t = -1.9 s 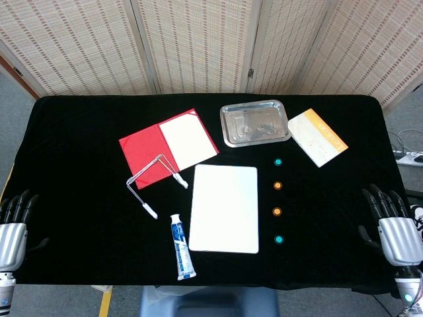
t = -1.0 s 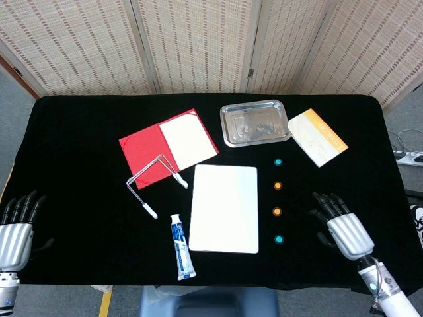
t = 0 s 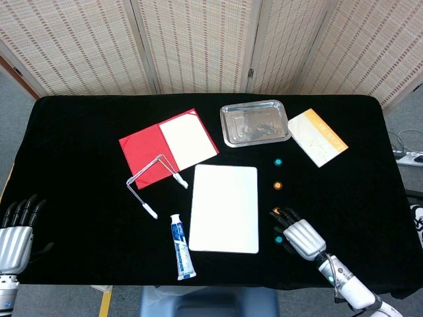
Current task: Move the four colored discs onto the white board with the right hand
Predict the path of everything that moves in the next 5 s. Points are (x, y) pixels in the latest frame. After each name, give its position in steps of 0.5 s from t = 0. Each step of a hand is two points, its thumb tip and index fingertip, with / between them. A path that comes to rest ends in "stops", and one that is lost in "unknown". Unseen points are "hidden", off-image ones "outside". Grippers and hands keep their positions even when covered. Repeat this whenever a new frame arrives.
teal disc: (279, 240) (279, 239) (278, 237) (253, 232) (225, 231) (221, 232) stops
teal disc: (278, 162) (278, 162) (278, 162) (278, 162) (278, 162) hidden (278, 162) (278, 162) (278, 162) (278, 161) (266, 172)
left robot hand: (54, 244)/(46, 200) (53, 244)/(45, 201) (52, 245)/(44, 201) (51, 245)/(43, 201) (47, 248)/(38, 204) (50, 247)/(41, 203) stops
right robot hand: (283, 243)/(275, 229) (281, 243)/(274, 230) (280, 241)/(273, 230) (257, 236)/(248, 226) (230, 235)/(217, 224) (250, 205)/(239, 188) (276, 178)/(269, 160) (281, 169)/(277, 155) (280, 167)/(277, 155) (280, 166)/(277, 155) (268, 177)/(263, 167)

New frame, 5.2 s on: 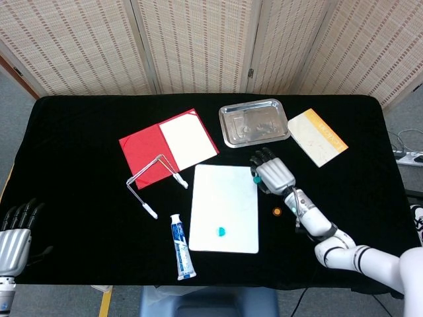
teal disc: (258, 180) (243, 223) (236, 231) stops
orange disc: (277, 211) (277, 211) (277, 211) (277, 211) (277, 211) hidden (277, 211) (277, 212) (274, 211) (253, 206) (227, 203)
right robot hand: (260, 184)/(254, 174) (247, 227)/(236, 219) (241, 234)/(228, 226) (238, 235)/(224, 226) (249, 227)/(233, 215) (272, 215)/(260, 200) (280, 216)/(271, 202) (281, 216)/(273, 206) (277, 215)/(269, 205) (256, 211)/(248, 201) (231, 207)/(220, 196)

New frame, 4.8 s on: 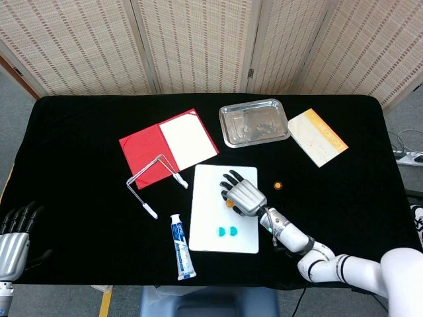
orange disc: (230, 203) (222, 204) (217, 204) stops
orange disc: (278, 186) (278, 186) (278, 186) hidden (278, 185) (278, 184) (265, 187) (239, 196) (229, 202) stops
right robot hand: (234, 207)/(225, 198) (227, 207)/(214, 193) (242, 198)/(230, 182) (276, 187)/(268, 172) (281, 189)/(275, 177) (279, 189)/(275, 178) (267, 192)/(261, 182) (242, 201)/(234, 192) (232, 206)/(222, 197) (238, 201)/(227, 186) (249, 190)/(237, 171)

